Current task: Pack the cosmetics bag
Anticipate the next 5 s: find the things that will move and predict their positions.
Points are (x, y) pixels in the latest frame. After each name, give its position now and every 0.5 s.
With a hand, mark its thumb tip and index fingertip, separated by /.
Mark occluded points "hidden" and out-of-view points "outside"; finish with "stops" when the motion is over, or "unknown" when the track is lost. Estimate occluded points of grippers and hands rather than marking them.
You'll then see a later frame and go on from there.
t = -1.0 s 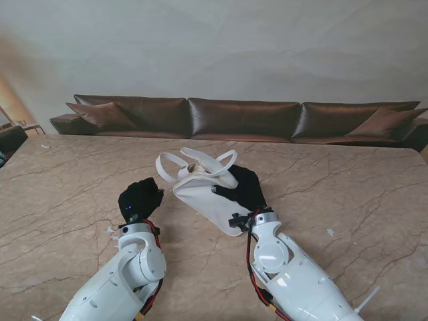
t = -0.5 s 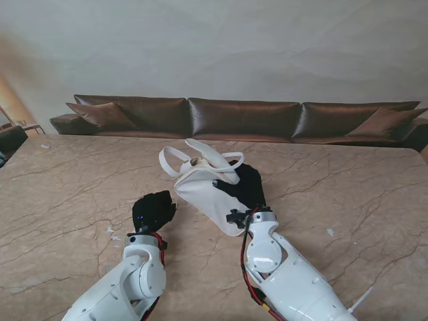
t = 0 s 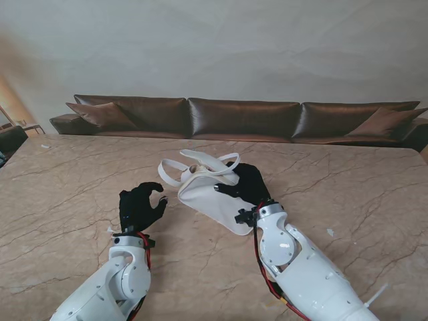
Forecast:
white cosmetics bag: (213, 194) (213, 195) (214, 196) (214, 197) (214, 198) (214, 199) (212, 203) (213, 207) stops
left hand: (165, 198)/(162, 190) (166, 202)/(160, 188) (166, 207)/(158, 186) (166, 209)/(155, 184) (161, 203)/(150, 182) (152, 198)/(143, 181) (144, 197)/(135, 181) (143, 197)/(135, 180) (144, 196)/(136, 179) stops
right hand: (215, 187)/(226, 165) (216, 188)/(225, 166) (216, 190)/(225, 166) (216, 191)/(223, 167) (214, 193)/(219, 169) (211, 197)/(212, 174) (207, 203)/(200, 177) (207, 212)/(200, 183) (227, 205)/(223, 175) (246, 198)/(246, 168) (263, 197)/(264, 167)

